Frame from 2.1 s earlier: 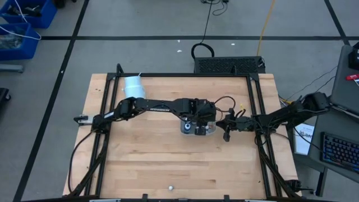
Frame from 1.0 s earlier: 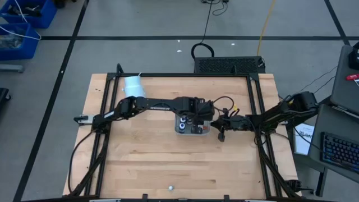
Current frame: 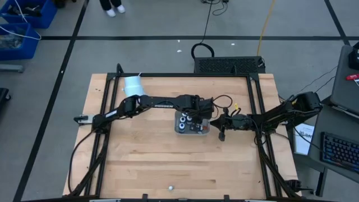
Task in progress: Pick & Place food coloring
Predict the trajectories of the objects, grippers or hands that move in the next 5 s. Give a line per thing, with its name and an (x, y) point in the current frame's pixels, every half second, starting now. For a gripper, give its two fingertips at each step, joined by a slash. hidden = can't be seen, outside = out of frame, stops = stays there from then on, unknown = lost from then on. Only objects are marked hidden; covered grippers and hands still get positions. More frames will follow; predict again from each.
robot's left gripper: (201, 116)/(201, 118) (203, 115)/(203, 118) (202, 116)/(201, 119) (203, 117)/(202, 120) (194, 110)/(193, 115) (159, 104)/(159, 104) (145, 120)/(145, 120) (147, 125)/(147, 126) (147, 128)/(147, 129) (147, 125)/(147, 125) (142, 125)/(142, 125)
robot's right gripper: (208, 122)/(208, 122) (208, 122)/(208, 122) (208, 122)/(208, 122) (208, 122)/(208, 122) (208, 122)/(208, 122) (208, 122)/(208, 122) (208, 120)/(208, 120) (209, 122)/(209, 122) (213, 129)/(213, 129) (211, 139)/(211, 139) (211, 144)/(211, 144)

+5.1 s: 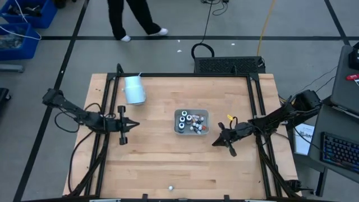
robot's left gripper: (140, 125)/(140, 125) (141, 122)/(141, 122) (141, 116)/(142, 117) stops
robot's right gripper: (211, 145)/(211, 145) (209, 142)/(209, 142) (209, 142)/(209, 142) (208, 139)/(208, 139) (199, 147)/(199, 147) (181, 161)/(181, 161) (170, 187)/(168, 183) (170, 190)/(166, 183) stops

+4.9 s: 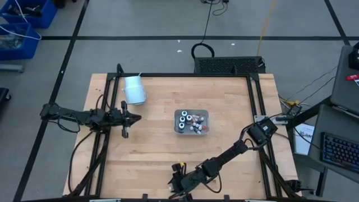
small white-capped food coloring bottle: (171, 188) (171, 188) (169, 188) (175, 169) (195, 132) (201, 117) (200, 117) (201, 119) (200, 122) stops
robot's right gripper: (170, 192)/(168, 184) (170, 191)/(168, 187) (168, 190)/(168, 189) (173, 172)/(172, 170) (191, 133)/(191, 131) (202, 116)/(202, 114) (199, 116)/(199, 114) (201, 118)/(202, 117) (199, 121)/(199, 120) stops

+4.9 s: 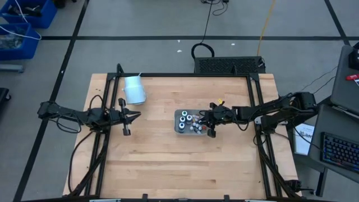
robot's left gripper: (141, 112)/(142, 114) (142, 113)/(142, 114) (142, 113)/(142, 115) (148, 122)/(148, 122) (161, 129)/(161, 129) (171, 127)/(172, 127) (171, 125)/(171, 125) (170, 125)/(170, 125) (170, 125)/(170, 126) (168, 125)/(168, 125) (159, 123)/(159, 123)
robot's right gripper: (198, 121)/(199, 120) (199, 122)/(199, 119) (203, 117)/(203, 115) (218, 119)/(218, 119) (215, 123)/(215, 123) (210, 124)/(210, 124) (204, 124)/(204, 124) (200, 123)/(200, 123) (200, 123)/(200, 123) (202, 124)/(202, 124) (208, 125)/(208, 125)

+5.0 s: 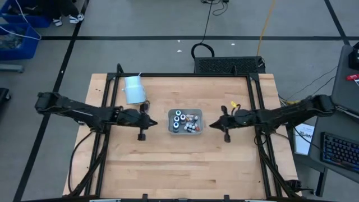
robot's left gripper: (159, 123)/(159, 123) (152, 119)/(152, 119) (143, 117)/(143, 117) (140, 118)/(140, 118) stops
robot's right gripper: (208, 125)/(208, 125) (220, 122)/(220, 122) (226, 119)/(226, 119) stops

